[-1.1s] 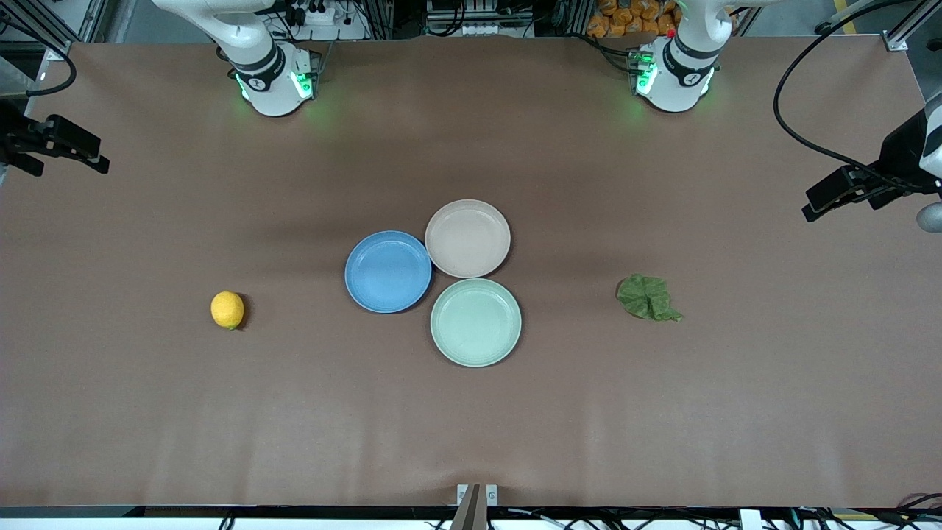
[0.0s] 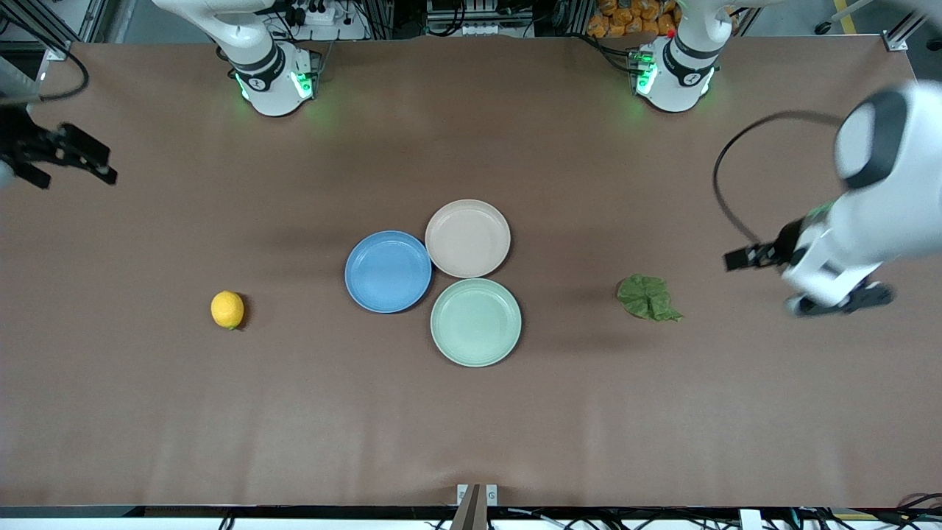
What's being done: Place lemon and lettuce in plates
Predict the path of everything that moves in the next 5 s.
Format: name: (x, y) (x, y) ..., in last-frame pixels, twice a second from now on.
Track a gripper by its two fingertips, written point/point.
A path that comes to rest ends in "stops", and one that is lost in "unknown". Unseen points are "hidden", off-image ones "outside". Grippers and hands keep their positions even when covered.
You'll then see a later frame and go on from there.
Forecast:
yellow lemon: (227, 309) (227, 309) (227, 309) (227, 309) (227, 309) (227, 309) (227, 310) (245, 307) (300, 288) (366, 268) (388, 269)
green lettuce leaf: (648, 297) (648, 297) (648, 297) (648, 297) (648, 297) (648, 297) (648, 297) (638, 291) (611, 271) (552, 237) (504, 225)
robot's left gripper: (730, 265)/(781, 257) (672, 304)/(716, 298) (646, 307)/(686, 302) (641, 309)/(679, 304) (634, 308)/(672, 304) (634, 307)/(663, 304) (643, 306)/(652, 305) (646, 307)/(648, 307) (625, 288)/(626, 288) (536, 242)/(537, 242) (492, 233)/(493, 233)
robot's right gripper: (52, 183)/(113, 179) (134, 250)/(184, 247) (192, 288)/(235, 282) (193, 304)/(235, 296) (192, 314)/(233, 307) (198, 321)/(237, 313) (209, 323)/(235, 318) (212, 322)/(239, 319) (273, 299)/(300, 302) (348, 271)/(374, 278) (376, 273)/(400, 279)

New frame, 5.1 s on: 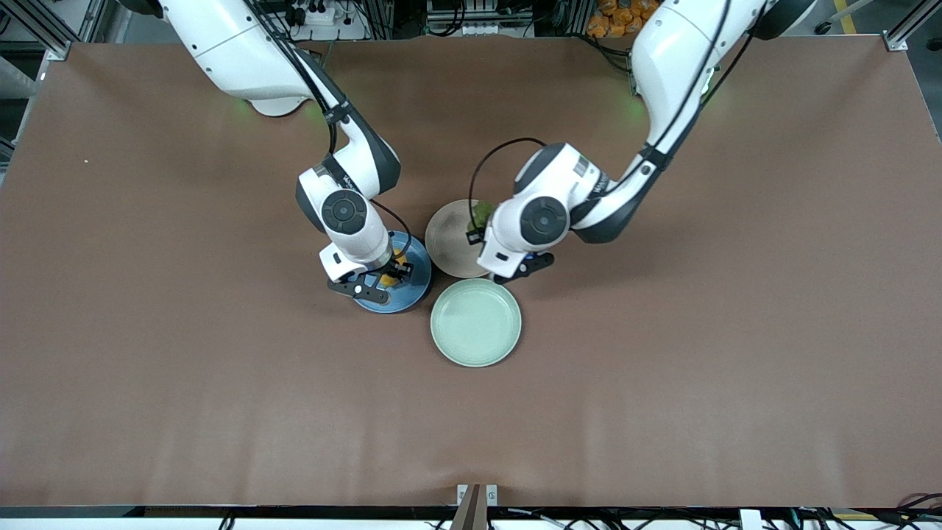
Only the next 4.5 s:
green lettuce leaf: (496, 224) (480, 224) (476, 229) stops
robot's left gripper: (486, 230)/(487, 230) (470, 228)/(472, 228) (464, 243)/(486, 233) (538, 286)/(578, 275) (628, 286)/(675, 282) (699, 285)/(752, 284) (761, 263)/(818, 257) (796, 233)/(856, 223) (828, 221)/(889, 211) (813, 221)/(872, 212)
robot's right gripper: (376, 272)/(400, 279) (350, 267)/(389, 278) (253, 263)/(302, 273) (139, 215)/(197, 222) (64, 183)/(125, 186) (45, 183)/(107, 181) (49, 186)/(111, 183) (54, 188)/(116, 185) (64, 188)/(125, 184) (65, 192)/(126, 187)

